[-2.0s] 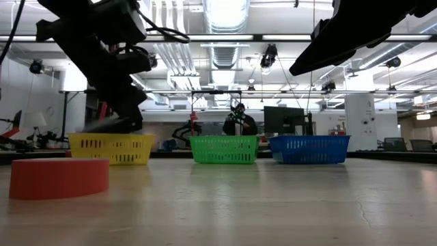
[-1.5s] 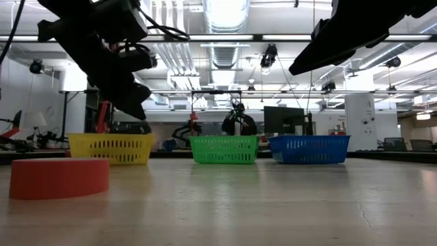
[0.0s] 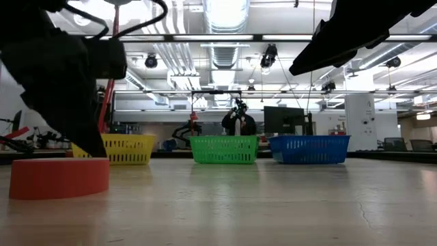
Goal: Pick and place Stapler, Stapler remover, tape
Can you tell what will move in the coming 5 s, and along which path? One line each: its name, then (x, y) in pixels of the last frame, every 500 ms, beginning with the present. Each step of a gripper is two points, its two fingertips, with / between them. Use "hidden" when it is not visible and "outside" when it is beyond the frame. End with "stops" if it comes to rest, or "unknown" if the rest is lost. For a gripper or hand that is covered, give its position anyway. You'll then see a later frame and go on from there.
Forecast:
red tape roll: (59, 178) (53, 180) (46, 181) (46, 181) (46, 181) (44, 181) stops
robot's left gripper: (103, 150)/(102, 146) (94, 169)/(91, 166) (81, 173)/(76, 170) (99, 164)/(98, 164) (107, 149)/(109, 146) (75, 159)/(78, 149) (68, 178)/(70, 173) (89, 172)/(88, 174) (90, 170)/(89, 172) (130, 139)/(132, 140) (153, 120)/(156, 122)

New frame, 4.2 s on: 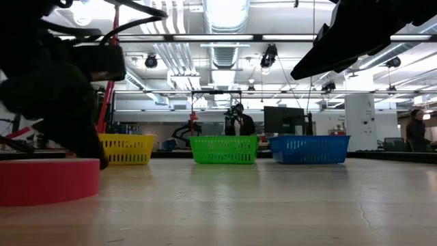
red tape roll: (42, 182) (42, 182) (42, 182) (42, 182) (42, 182) (42, 182) (43, 183) (55, 176) (112, 126) (205, 32) (217, 0)
yellow staple remover: hidden (135, 137) (118, 129) (98, 120) hidden hidden hidden hidden hidden hidden hidden
robot's left gripper: (105, 159)/(104, 160) (143, 132)/(145, 133) (146, 106)/(148, 108) (107, 113)/(111, 116) (100, 117)/(110, 122) (131, 112)/(138, 109) (90, 140)/(84, 130) (74, 177)/(66, 172) (120, 146)/(120, 145) (205, 23)/(208, 19) outside
robot's right gripper: (295, 74)/(293, 78) (295, 75)/(293, 77) (296, 77)/(294, 80) (296, 78)/(295, 80) (295, 76)/(293, 79) (295, 76)/(293, 78) (295, 75)/(293, 78) (294, 75)/(292, 77) (294, 74)/(292, 76) (300, 7)/(294, 15) outside

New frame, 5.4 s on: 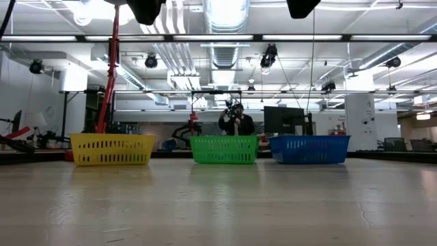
red tape roll: hidden hidden hidden (266, 14) (279, 54) (292, 108) (294, 129) (297, 126) (298, 133) (300, 150) (300, 150)
robot's left gripper: outside outside outside outside (220, 35)/(230, 19) (218, 37)/(229, 21) (218, 38)/(228, 22) (217, 38)/(228, 23) (217, 39)/(227, 24) (216, 41)/(226, 27) (203, 62)/(214, 53)
robot's right gripper: outside outside outside outside (289, 52)/(289, 54) (287, 107)/(288, 107) (288, 134)/(289, 134) (293, 127)/(294, 127) (294, 138)/(295, 138) (286, 132)/(290, 130) (285, 122)/(288, 122)

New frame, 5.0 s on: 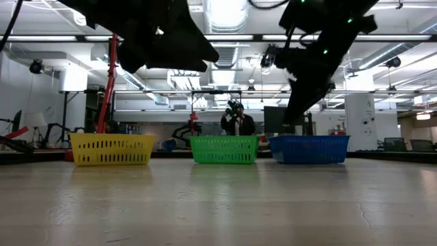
robot's left gripper: (203, 62)/(214, 53) (224, 63)/(225, 63) (212, 25)/(212, 25) (167, 30)/(167, 29) (127, 23)/(126, 22) (112, 32)/(111, 31) (99, 32)/(97, 31) (102, 49)/(102, 48) stops
robot's right gripper: (285, 122)/(288, 122) (264, 63)/(264, 63) outside (339, 11)/(338, 11) (364, 2)/(364, 2) (382, 24)/(381, 24) (385, 44)/(385, 44) (379, 44)/(379, 44) stops

